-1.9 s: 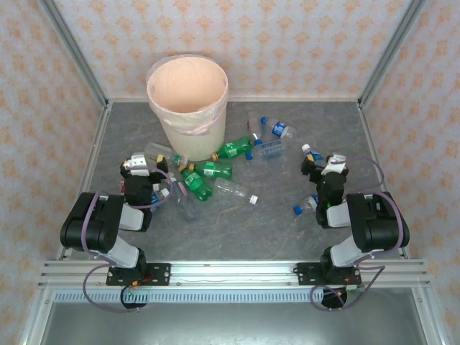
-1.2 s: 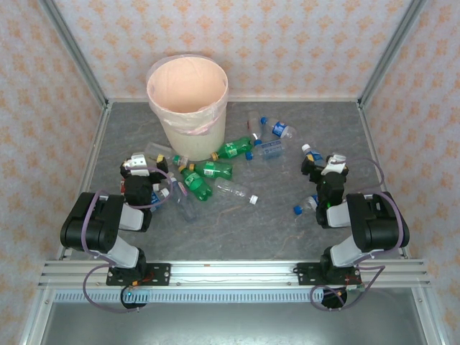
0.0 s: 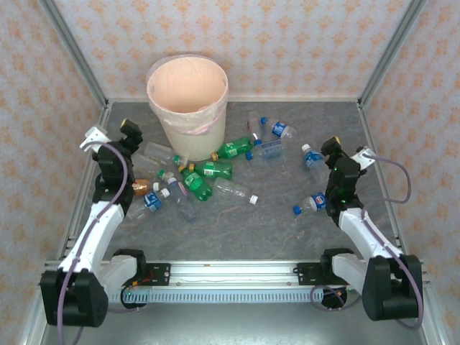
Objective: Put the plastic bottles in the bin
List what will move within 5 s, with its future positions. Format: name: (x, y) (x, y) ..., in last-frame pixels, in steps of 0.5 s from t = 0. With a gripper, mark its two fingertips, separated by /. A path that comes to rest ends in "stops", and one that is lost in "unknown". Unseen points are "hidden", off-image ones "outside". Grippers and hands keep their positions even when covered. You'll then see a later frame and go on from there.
clear bottle with blue label and white cap: (147, 205) (147, 205) (147, 205) (147, 205) (147, 205) (146, 205) (145, 206) (141, 201) (137, 180) (134, 128) (158, 95)
robot's left gripper: (105, 141)/(125, 122) (125, 175)/(138, 154) (132, 200)/(138, 176) (136, 217)/(139, 194) (140, 219)/(141, 197) (139, 218)/(140, 196) (136, 218)/(136, 199) (132, 212)/(132, 197) (126, 193)/(127, 178) (112, 141)/(114, 126) (144, 77)/(151, 63)
robot's right gripper: (337, 140)/(355, 158) (320, 130)/(339, 144) (277, 144)/(300, 148) (264, 153)/(287, 152) (261, 154)/(284, 154) (259, 155)/(283, 155) (259, 156)/(282, 155) (256, 156)/(280, 155) (254, 154)/(277, 153) (253, 151)/(276, 151) (247, 155)/(269, 155)

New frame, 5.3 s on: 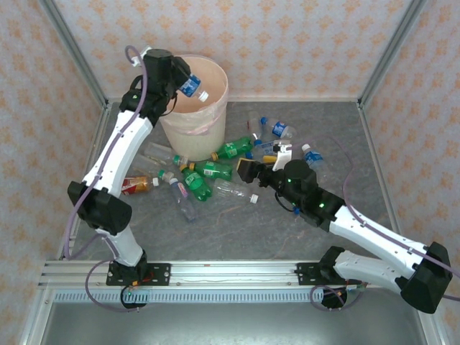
clear bottle with blue label and white cap: (185, 82) (195, 86) hidden hidden hidden hidden hidden hidden hidden hidden hidden
bottle with orange label: (139, 185) (139, 185) (139, 185) (139, 185) (139, 185) (139, 185) (139, 185) (139, 185) (140, 185) (141, 187) (132, 173)
robot's left gripper: (168, 76)/(179, 65) (181, 74)/(198, 71) (174, 76)/(204, 72) (150, 95)/(182, 87) (137, 165)/(163, 152) (118, 189)/(137, 167) (119, 206)/(127, 183) (120, 199)/(125, 176) (126, 197)/(129, 175) (126, 197)/(128, 181) (117, 184)/(119, 168)

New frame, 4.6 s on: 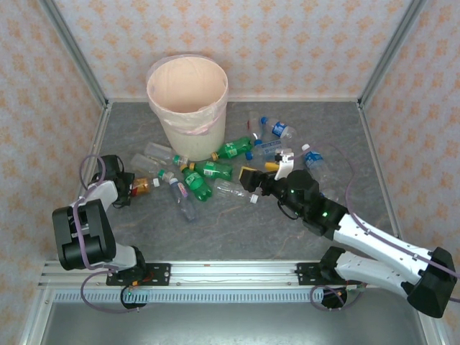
bottle with orange label: (140, 187) (129, 169) (125, 117) (158, 83) hidden hidden hidden hidden hidden hidden hidden
robot's left gripper: (126, 197)/(128, 181) (113, 178)/(116, 162) (102, 122)/(107, 106) (129, 77)/(143, 64) (160, 68)/(179, 62) (172, 69)/(193, 67) (168, 69)/(199, 66) (143, 112)/(174, 102) (129, 178)/(151, 162) (119, 193)/(137, 175) (119, 194)/(137, 176)
robot's right gripper: (243, 168)/(265, 165) (232, 169)/(254, 164) (211, 176)/(235, 168) (211, 176)/(236, 168) (212, 176)/(237, 169) (213, 176)/(237, 169) (212, 177)/(237, 170) (202, 190)/(228, 181) (189, 207)/(208, 200) (173, 213)/(190, 206) (171, 211)/(189, 205)

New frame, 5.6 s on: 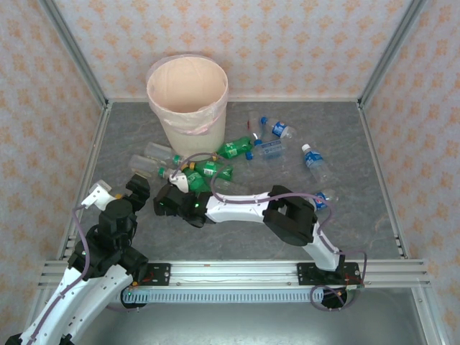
tall bluish clear bottle: (180, 193) (182, 191) (185, 195) (193, 185) (199, 183) (199, 183) (199, 182) (196, 166) (185, 117) (179, 94) (172, 97)
robot's left gripper: (119, 194)/(137, 176) (119, 194)/(137, 176) (123, 194)/(141, 176) (151, 183)/(168, 170) (174, 169)/(186, 163) (185, 168)/(195, 163) (189, 165)/(193, 163) (177, 140)/(182, 138) (154, 89)/(158, 85) (142, 65)/(147, 59) (144, 72)/(166, 57)
robot's right gripper: (160, 202)/(182, 198) (172, 203)/(190, 202) (179, 209)/(193, 207) (191, 204)/(205, 200) (198, 204)/(211, 198) (198, 205)/(211, 199) (197, 207)/(211, 200) (207, 202)/(232, 192) (228, 193)/(253, 187) (237, 193)/(262, 189) (241, 196)/(266, 191)

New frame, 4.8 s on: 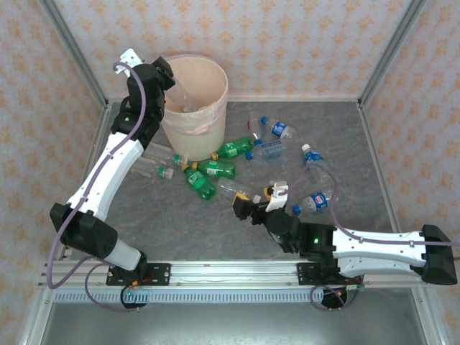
clear unlabelled bottle with white cap: (239, 192) (239, 192) (239, 192) (237, 191) (235, 190) (236, 190) (236, 188) (236, 179) (239, 168) (228, 173) (224, 177)
robot's left gripper: (146, 69)/(157, 61) (147, 81)/(173, 66) (162, 130)/(186, 120) (151, 151)/(174, 141) (151, 154)/(174, 143) (151, 154)/(174, 143) (151, 154)/(174, 143) (170, 159)/(186, 148) (194, 164)/(204, 154) (213, 165)/(223, 157) (216, 162)/(223, 157)
robot's right gripper: (239, 193)/(264, 189) (245, 188)/(270, 187) (242, 192)/(266, 189) (232, 196)/(255, 188) (235, 205)/(252, 197) (237, 206)/(252, 200) (244, 208)/(250, 205) (243, 202)/(250, 199) (245, 190)/(252, 187) (229, 193)/(236, 189) (226, 195)/(232, 191)

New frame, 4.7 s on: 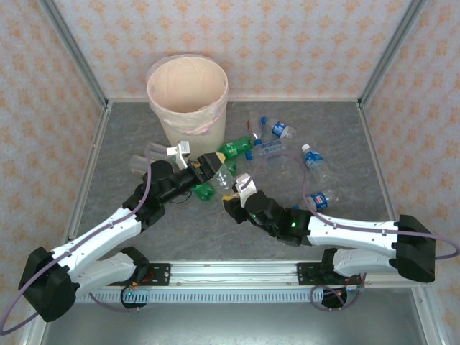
clear unlabelled bottle with white cap: (223, 178) (224, 177) (202, 134) (179, 90) (181, 97) hidden hidden hidden hidden hidden hidden
robot's left gripper: (214, 164)/(224, 156) (217, 160)/(223, 155) (195, 124)/(203, 119) (163, 78)/(175, 69) (157, 71)/(175, 62) (154, 76)/(180, 64) (179, 115)/(205, 109) (210, 162)/(235, 161) (202, 172)/(227, 170) (199, 172)/(223, 172) (199, 175)/(223, 175)
robot's right gripper: (226, 197)/(232, 192) (221, 197)/(238, 186) (230, 191)/(255, 179) (239, 187)/(264, 178) (241, 187)/(266, 178) (241, 182)/(267, 176) (257, 177)/(284, 180) (279, 181)/(303, 192) (304, 186)/(322, 206) (309, 188)/(324, 209) (306, 192)/(319, 211)

